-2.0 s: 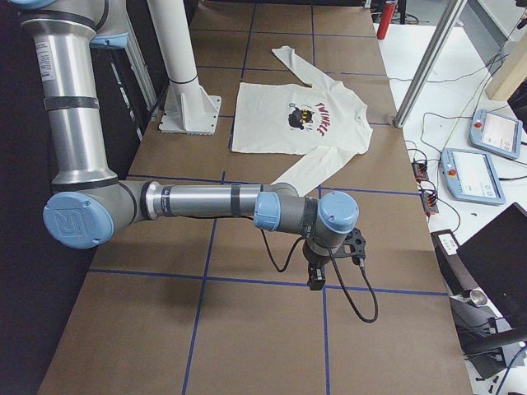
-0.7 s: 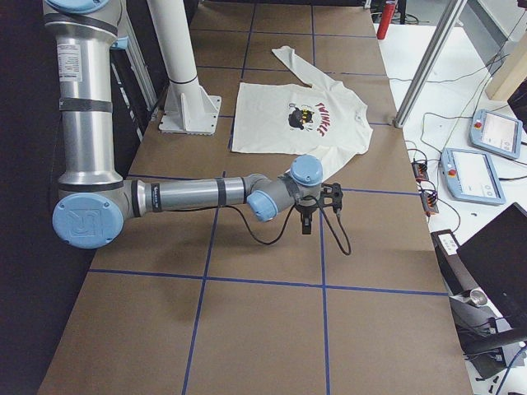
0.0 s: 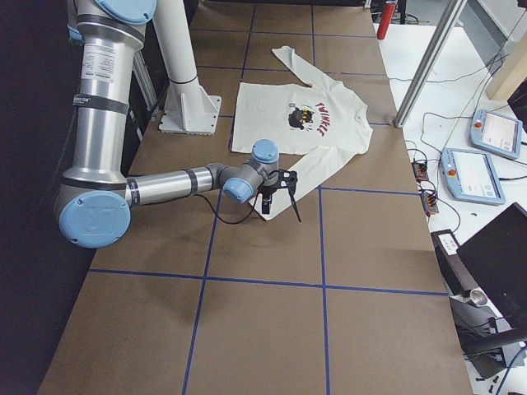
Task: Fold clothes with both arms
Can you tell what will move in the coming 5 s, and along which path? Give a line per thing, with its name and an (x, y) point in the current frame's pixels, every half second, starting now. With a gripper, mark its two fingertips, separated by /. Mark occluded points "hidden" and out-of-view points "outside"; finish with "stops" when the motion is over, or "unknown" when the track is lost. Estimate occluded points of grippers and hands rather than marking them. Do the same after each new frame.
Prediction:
robot's left gripper: outside outside outside outside outside outside outside outside outside outside (299, 9)/(300, 14)
robot's right gripper: (270, 193)/(268, 212) (262, 199)/(260, 218) (260, 201)/(258, 216) (261, 205)/(261, 208) (273, 191)/(273, 192) (316, 142)/(316, 142) (340, 98)/(340, 99) (321, 70)/(321, 71) (300, 62)/(302, 66) (300, 63)/(304, 78) (319, 80)/(320, 96)

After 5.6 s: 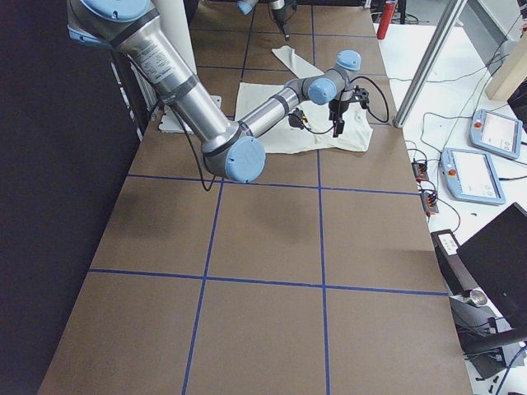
robot's left gripper: (282, 35)/(287, 41) (276, 45)/(281, 52) (276, 46)/(281, 52) (278, 48)/(281, 52) (279, 51)/(279, 51) (283, 49)/(283, 49) (308, 50)/(308, 50) (324, 56)/(324, 57) (315, 91)/(315, 91) (301, 120)/(301, 121) (294, 120)/(299, 125)
robot's right gripper: (331, 122)/(335, 137) (335, 141)/(340, 158) (335, 141)/(340, 159) (335, 141)/(340, 158) (335, 141)/(340, 158) (331, 149)/(335, 167) (315, 170)/(317, 189) (310, 175)/(311, 195) stops

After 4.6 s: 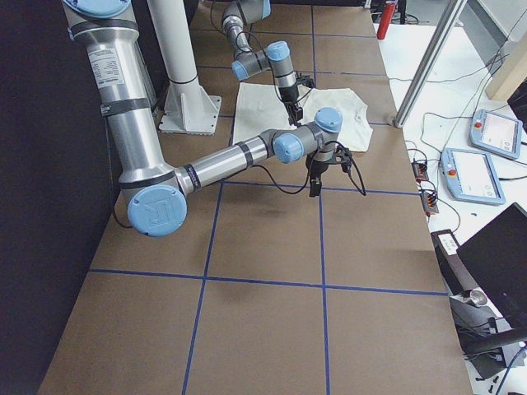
robot's left gripper: (299, 126)/(300, 127) (293, 114)/(297, 121) (291, 82)/(292, 91) (287, 55)/(285, 64) (287, 52)/(285, 61) (288, 51)/(286, 60) (288, 51)/(286, 60) (288, 51)/(286, 60) (274, 57)/(276, 65) (247, 79)/(252, 87) (243, 81)/(248, 89)
robot's right gripper: (311, 176)/(312, 195) (311, 170)/(312, 189) (291, 147)/(289, 165) (253, 139)/(250, 155) (239, 140)/(235, 155) (237, 146)/(234, 155) (238, 149)/(236, 155) (238, 150)/(237, 150) (241, 139)/(241, 139) (247, 128)/(247, 129) (247, 130)/(247, 130)

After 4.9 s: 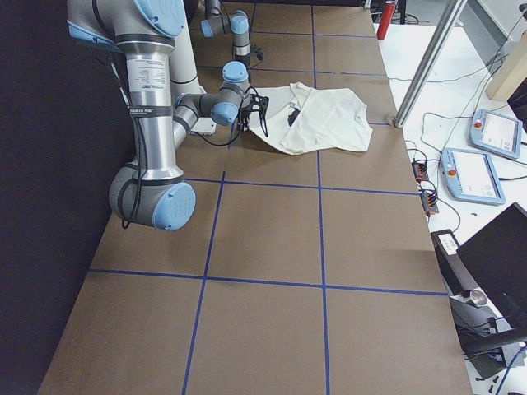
white long-sleeve printed shirt: (306, 118) (306, 118) (306, 118) (306, 118) (306, 118) (306, 118) (298, 116) (289, 114) (290, 114) (296, 115) (302, 116)
robot's left gripper: (244, 82)/(248, 90) (240, 83)/(244, 91) (238, 85)/(242, 93) (239, 86)/(242, 93) (241, 87)/(243, 93) (242, 90)/(242, 90) (240, 80)/(240, 81) (233, 68)/(234, 69) (227, 65)/(227, 66) (250, 64)/(250, 64) (283, 60)/(283, 60)
robot's right gripper: (247, 130)/(247, 130) (247, 130)/(247, 130) (247, 130)/(247, 130) (247, 129)/(247, 129) (247, 128)/(247, 129) (247, 128)/(247, 129) (244, 128)/(244, 129) (228, 127)/(228, 127) (223, 121)/(223, 122) (258, 114)/(258, 115) (296, 120)/(296, 120)

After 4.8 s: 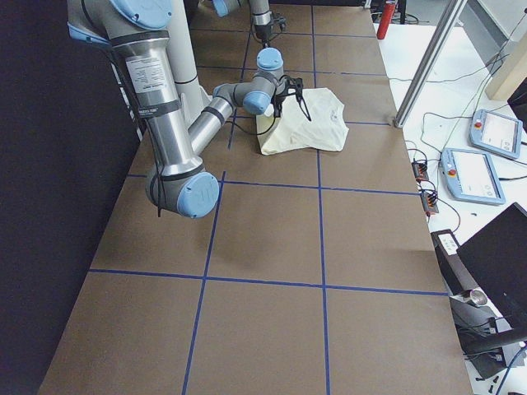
white long-sleeve printed shirt: (300, 116) (305, 116) (311, 116) (314, 115) (315, 115) (315, 115) (315, 116) (315, 116) (315, 116) (314, 115) (296, 122)
robot's left gripper: (268, 63)/(268, 63) (298, 62)/(299, 63) (322, 72)/(322, 72) (328, 73)/(328, 73) (329, 73)/(329, 74) (329, 74)/(330, 74) (327, 68)/(330, 76) (325, 62)/(328, 71) stops
robot's right gripper: (279, 115)/(279, 115) (312, 125)/(312, 126) (329, 132)/(328, 133) (340, 139)/(340, 140) (342, 140)/(342, 140) (340, 138)/(339, 141) (336, 130)/(336, 145) (309, 132)/(308, 148) (296, 138)/(294, 152) (289, 144)/(289, 145) (257, 145)/(257, 146)

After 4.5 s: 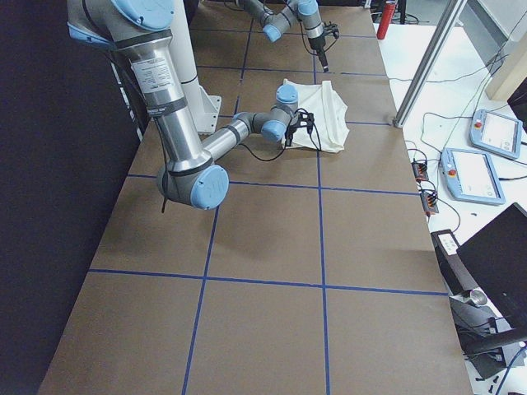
white long-sleeve printed shirt: (315, 115) (296, 122) (278, 129) (264, 134) (264, 134) (264, 135) (264, 136) (273, 132) (287, 126) (300, 121) (300, 121)
robot's left gripper: (323, 62)/(327, 71) (323, 62)/(326, 71) (319, 64)/(321, 73) (303, 75)/(306, 83) (280, 89)/(286, 96) (270, 96)/(275, 103) (273, 100)/(273, 101) (288, 93)/(288, 93) (324, 96)/(324, 96) (339, 102)/(340, 103) (343, 81)/(347, 90)
robot's right gripper: (289, 144)/(289, 145) (258, 145)/(258, 146) (216, 138)/(216, 139) (222, 119)/(222, 131) (258, 103)/(256, 123) (266, 106)/(264, 125) (267, 106)/(265, 125) (267, 106)/(265, 125) (269, 109)/(267, 128) (271, 114)/(269, 133) (272, 118)/(269, 136)

